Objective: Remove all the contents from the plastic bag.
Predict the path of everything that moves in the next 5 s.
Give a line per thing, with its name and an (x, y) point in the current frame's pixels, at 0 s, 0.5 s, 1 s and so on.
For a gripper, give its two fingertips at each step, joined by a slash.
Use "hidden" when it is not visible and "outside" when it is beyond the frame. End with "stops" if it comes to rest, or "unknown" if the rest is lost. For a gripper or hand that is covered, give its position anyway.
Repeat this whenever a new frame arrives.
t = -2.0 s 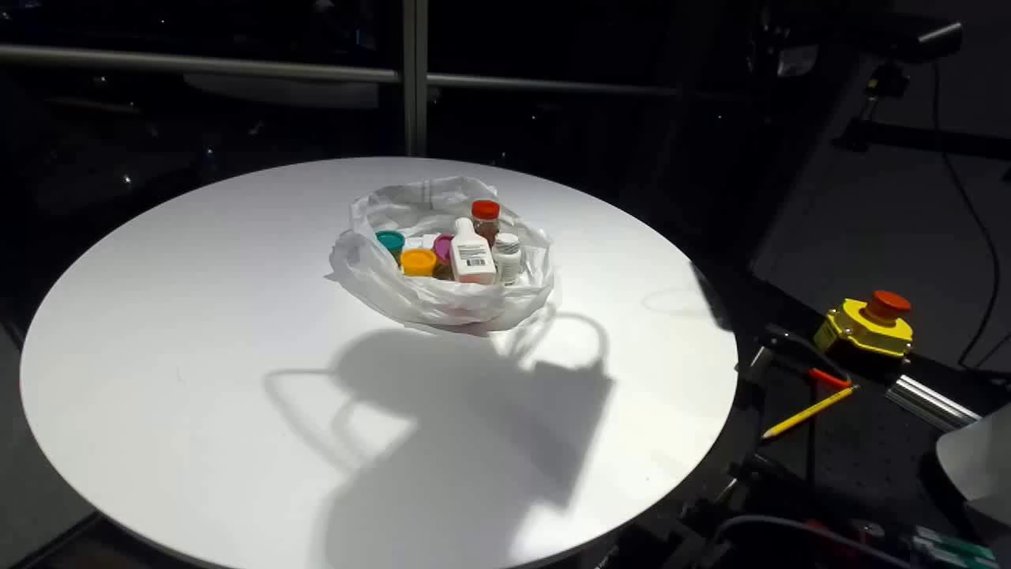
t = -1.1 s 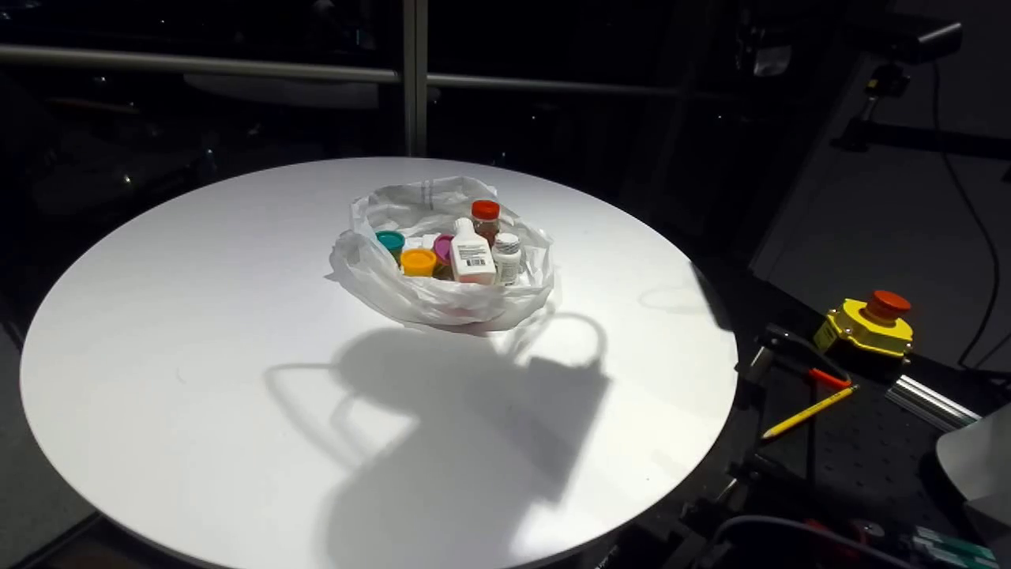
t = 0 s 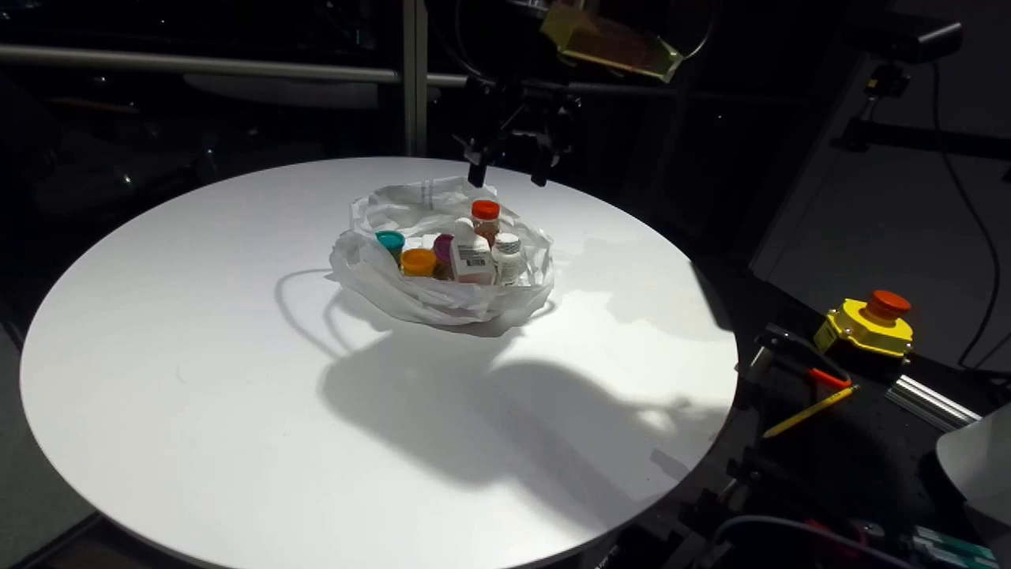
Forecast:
white bottle with barcode label: (471, 254) (471, 254) (470, 254) (469, 253) (467, 249) (482, 219) (557, 211) (608, 257) (610, 283) stops
gripper: (535, 183)/(478, 185) (506, 208)/(450, 214) (490, 222)/(435, 225) (485, 233)/(442, 236) (470, 231)/(449, 231) (478, 190)/(457, 188) (570, 185)/(550, 181) (608, 239)/(588, 237) (614, 257)/(589, 258) (603, 197)/(556, 204) (541, 204)/(494, 204)

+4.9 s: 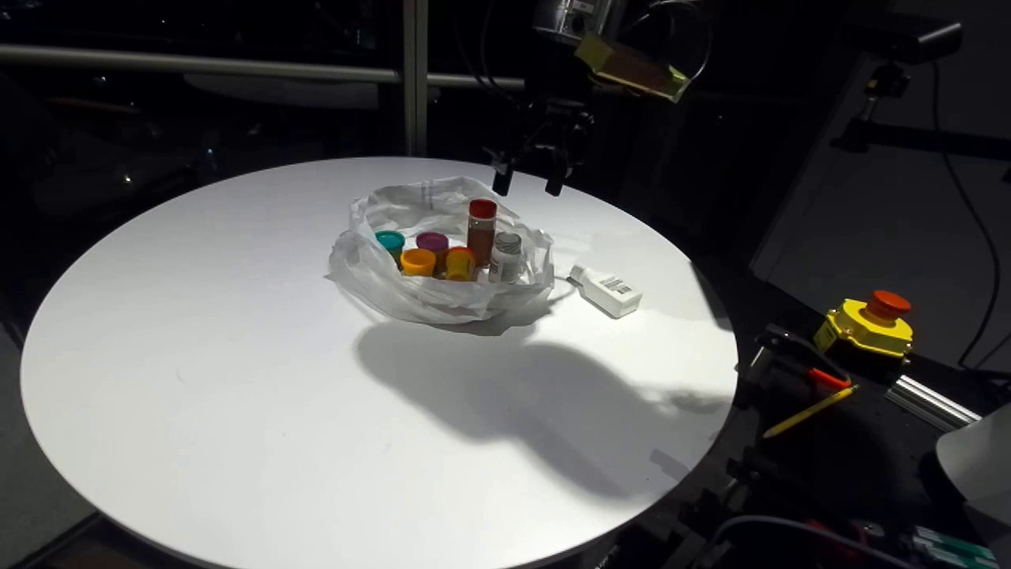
small white jar with silver lid: (505, 259) (505, 259) (507, 259) (508, 259) (509, 257) (517, 232) (581, 222) (607, 233) (613, 248) stops
gripper: (550, 194)/(502, 195) (543, 224)/(501, 229) (544, 229)/(504, 239) (534, 237)/(497, 247) (519, 242)/(500, 248) (529, 221)/(509, 226) (604, 203)/(583, 203) (653, 217)/(632, 216) (642, 250)/(620, 249) (640, 235)/(608, 233) (620, 160)/(574, 156)

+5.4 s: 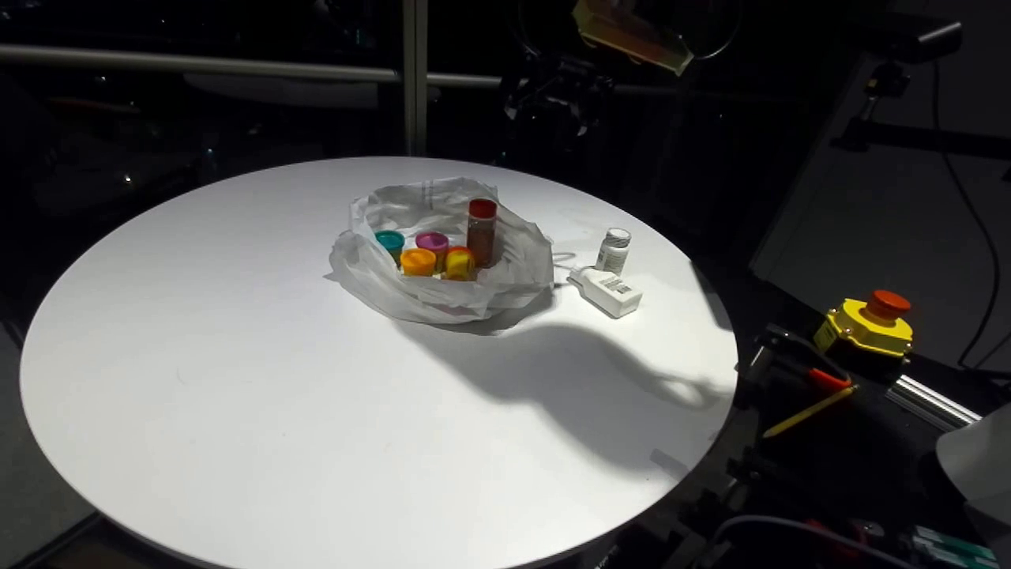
spice jar with red lid: (480, 234) (480, 234) (480, 234) (478, 232) (474, 228) (491, 204) (530, 170) (560, 210) (563, 226) stops
gripper: (564, 148)/(513, 137) (536, 185)/(484, 179) (519, 200)/(467, 195) (503, 216)/(459, 212) (492, 222)/(464, 220) (492, 193)/(463, 189) (558, 154)/(527, 149) (584, 200)/(557, 196) (579, 218)/(553, 216) (589, 197)/(544, 192) (537, 135)/(483, 131)

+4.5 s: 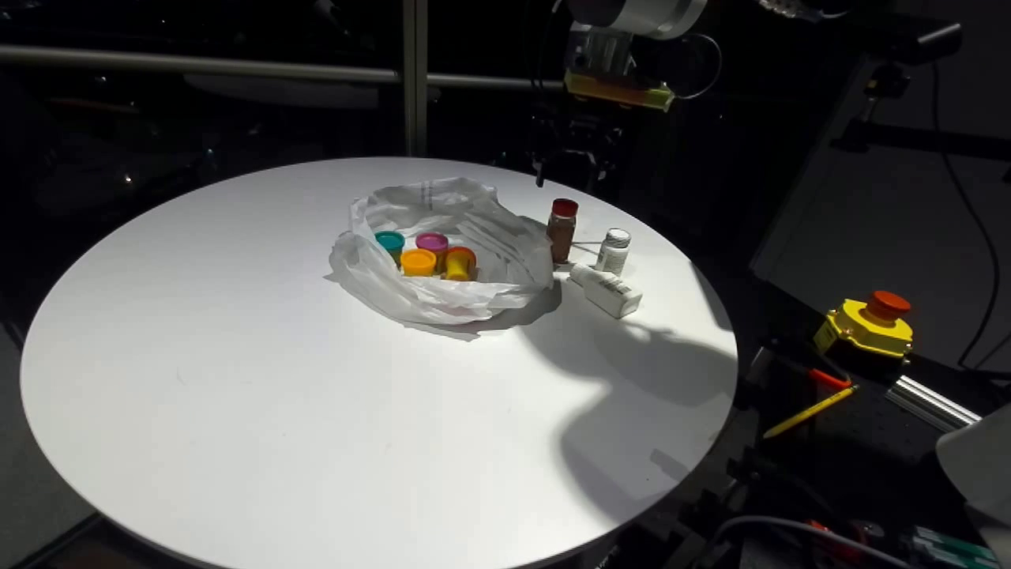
gripper: (589, 192)/(543, 187) (532, 137)/(477, 132) (511, 215)/(458, 218) (487, 237)/(435, 237) (478, 249)/(425, 249) (459, 236)/(405, 234) (460, 236)/(407, 238) (459, 237)/(407, 239) (444, 245)/(411, 249) (431, 236)/(424, 236) (442, 224)/(435, 224)

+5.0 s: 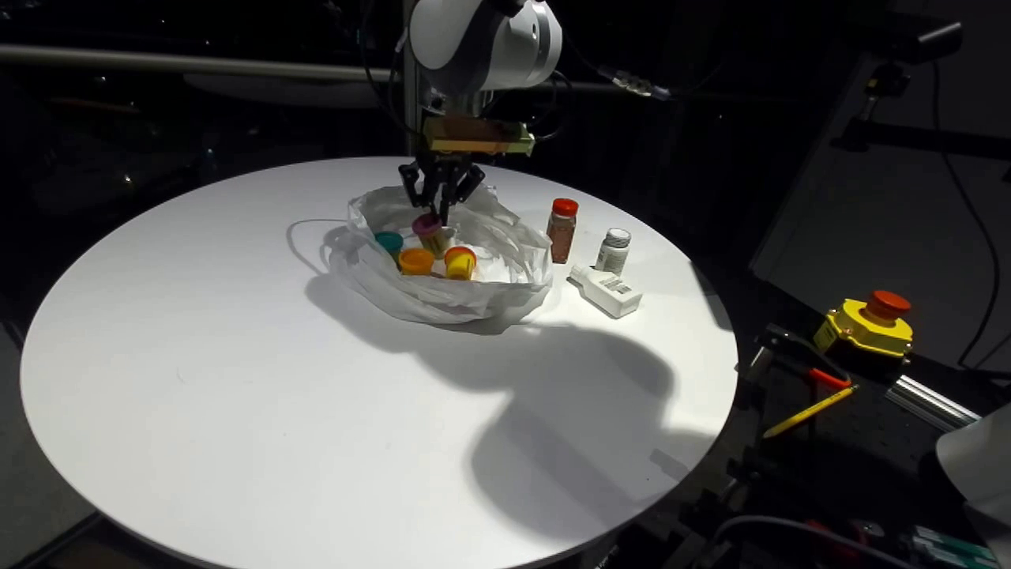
yellow tub with purple lid: (433, 236) (447, 202) (480, 193) (568, 273) (577, 294) (577, 301) (578, 309) stops
gripper: (442, 224)/(435, 224) (447, 175)/(440, 175) (498, 181)/(490, 180) (582, 259)/(576, 260) (589, 280)/(583, 281) (585, 272)/(562, 278) (552, 208)/(504, 209) (527, 242)/(474, 240) (497, 254)/(443, 248) (492, 263)/(439, 256) (480, 271)/(443, 266)

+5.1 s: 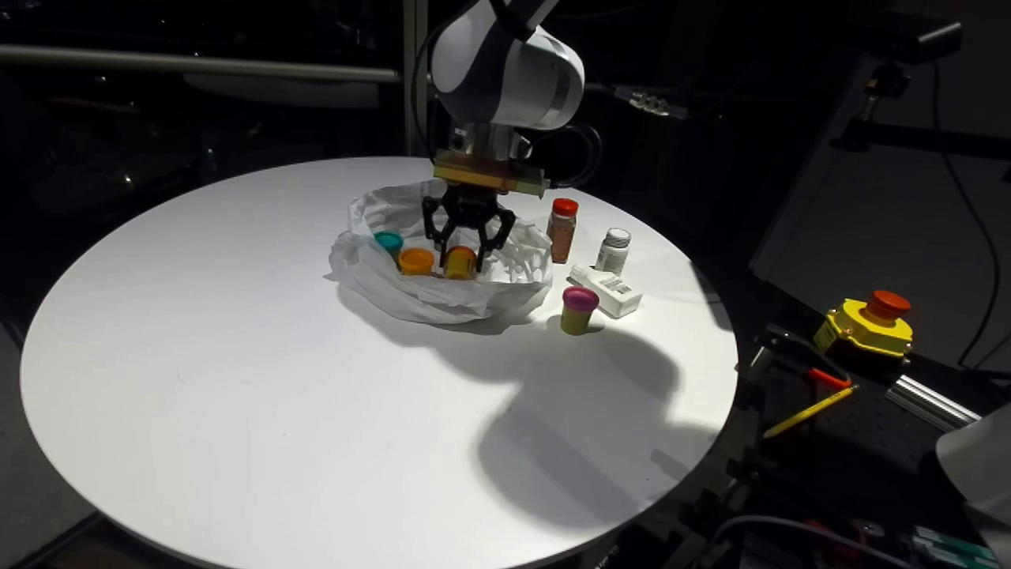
yellow tub with red lid: (458, 264) (465, 246) (479, 240) (511, 304) (530, 357) (527, 366) stops
gripper: (478, 270)/(445, 266) (481, 248)/(451, 242) (491, 213)/(456, 207) (524, 306)/(485, 314) (548, 350)/(516, 367) (530, 321)/(478, 347) (509, 249)/(449, 264) (483, 229)/(425, 238) (469, 236)/(415, 249) (441, 240)/(387, 253) (438, 239)/(385, 253)

